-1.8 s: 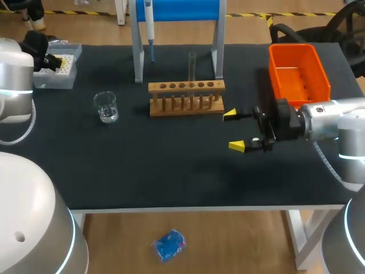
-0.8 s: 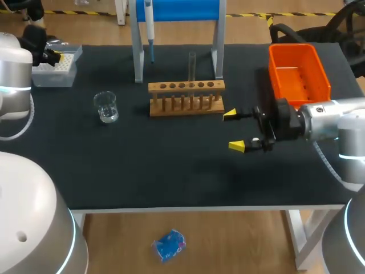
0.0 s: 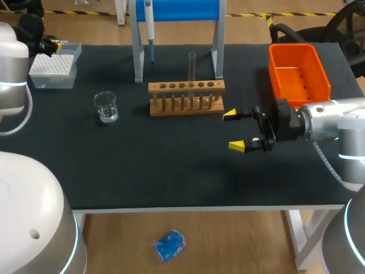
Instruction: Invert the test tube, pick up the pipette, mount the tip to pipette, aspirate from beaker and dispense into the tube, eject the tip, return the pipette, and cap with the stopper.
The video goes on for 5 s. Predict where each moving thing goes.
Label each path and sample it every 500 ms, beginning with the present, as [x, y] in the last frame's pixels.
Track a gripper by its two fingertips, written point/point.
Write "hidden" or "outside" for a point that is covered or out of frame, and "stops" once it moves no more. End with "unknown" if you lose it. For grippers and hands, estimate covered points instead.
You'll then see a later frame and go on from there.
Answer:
blue pipette tip: [57, 53] [70, 43] [104, 49] [123, 63] [131, 70] [161, 85] [171, 90] [183, 106] [195, 113] [199, 114] [202, 115]
robot's left gripper: [59, 44]/[60, 45] [71, 34]/[72, 36] [106, 41]/[107, 43] [126, 56]/[126, 57] [133, 62]/[134, 64] [167, 78]/[168, 80] [176, 84]/[177, 86] [187, 97]/[188, 99] [199, 106]/[200, 108] [204, 107]/[204, 109] [207, 109]/[207, 111]
robot's right gripper: [226, 144]/[221, 119] [226, 144]/[221, 120] [226, 144]/[221, 120] [226, 144]/[221, 120] [226, 144]/[221, 120] [216, 140]/[210, 116] [212, 139]/[206, 115] [209, 134]/[203, 111] [202, 130]/[196, 107] [198, 125]/[193, 110] [195, 122]/[192, 113]

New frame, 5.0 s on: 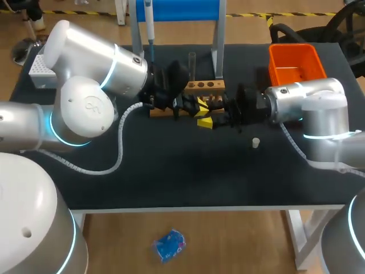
blue pipette tip: [202, 115] [203, 115] [204, 122] [222, 131] [241, 132] stops
robot's left gripper: [207, 109]/[207, 111] [208, 109]/[208, 111] [202, 86]/[206, 101] [171, 60]/[184, 83] [167, 60]/[180, 83] [162, 56]/[176, 78] [147, 36]/[170, 49] [147, 34]/[172, 41] [147, 34]/[173, 40] [141, 26]/[167, 31] [140, 21]/[163, 24]
robot's right gripper: [195, 122]/[192, 113] [195, 120]/[195, 118] [196, 124]/[196, 122] [215, 133]/[214, 131] [233, 134]/[232, 133] stops

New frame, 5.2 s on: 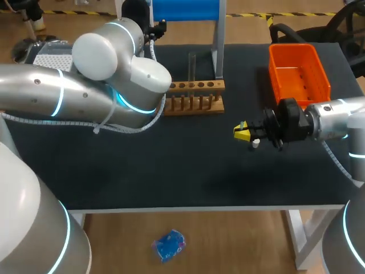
white and blue pipette: [149, 24] [149, 24] [149, 24] [149, 24] [149, 24] [149, 24] hidden hidden hidden [162, 20] [178, 39]
robot's left gripper: [140, 18]/[162, 21] [145, 17]/[156, 18] [145, 16]/[155, 17] [145, 16]/[155, 16] [145, 15]/[154, 16] [146, 15]/[154, 16] [144, 13]/[152, 13] [143, 2]/[151, 2] [148, 1]/[156, 2] [157, 6]/[165, 8] [179, 28]/[186, 32]

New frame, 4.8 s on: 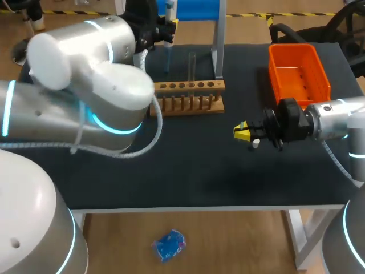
blue pipette tip: [241, 132] [241, 132] [241, 132] [241, 132] [241, 132] [241, 132] [241, 132] [225, 131] [214, 130] [209, 128] [208, 125]
white and blue pipette: [169, 27] [190, 55] [189, 67] [192, 74] [212, 86] [214, 79] [213, 71] stops
robot's left gripper: [168, 17]/[176, 21] [192, 49]/[198, 55] [190, 59]/[194, 66] [197, 71]/[198, 78] [217, 81]/[217, 88] [221, 73]/[221, 81] [220, 65]/[220, 72] stops
robot's right gripper: [232, 134]/[232, 132] [232, 134]/[232, 132] [232, 134]/[232, 132] [232, 134]/[232, 132] [232, 134]/[232, 132] [232, 134]/[232, 132] [232, 134]/[232, 132] [217, 132]/[217, 130] [205, 130]/[205, 129] [201, 130]/[201, 128] [199, 126]/[199, 125]

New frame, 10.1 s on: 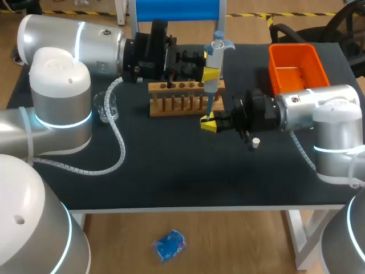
blue pipette tip: [207, 124] [208, 123] [207, 122] [207, 120] [206, 121] [205, 122] [204, 124] [193, 114] [173, 106] [153, 98] [137, 91]
white and blue pipette: [214, 70] [214, 68] [214, 68] [214, 68] [214, 67] [213, 68] [213, 71] [202, 66] [178, 59] [155, 52] [136, 47]
robot's left gripper: [220, 64]/[220, 71] [220, 63]/[220, 71] [220, 63]/[220, 70] [220, 63]/[220, 70] [220, 62]/[220, 70] [220, 62]/[220, 70] [220, 65]/[220, 72] [209, 60]/[209, 68] [183, 52]/[183, 60] [178, 48]/[178, 56] [132, 38]/[134, 45]
robot's right gripper: [199, 125]/[198, 123] [199, 123]/[199, 121] [200, 122]/[199, 120] [199, 120]/[198, 118] [198, 119]/[198, 118] [197, 120]/[197, 118] [204, 136]/[203, 116] [224, 136]/[217, 111] [225, 135]/[218, 110] [225, 134]/[219, 110] [199, 131]/[198, 107]

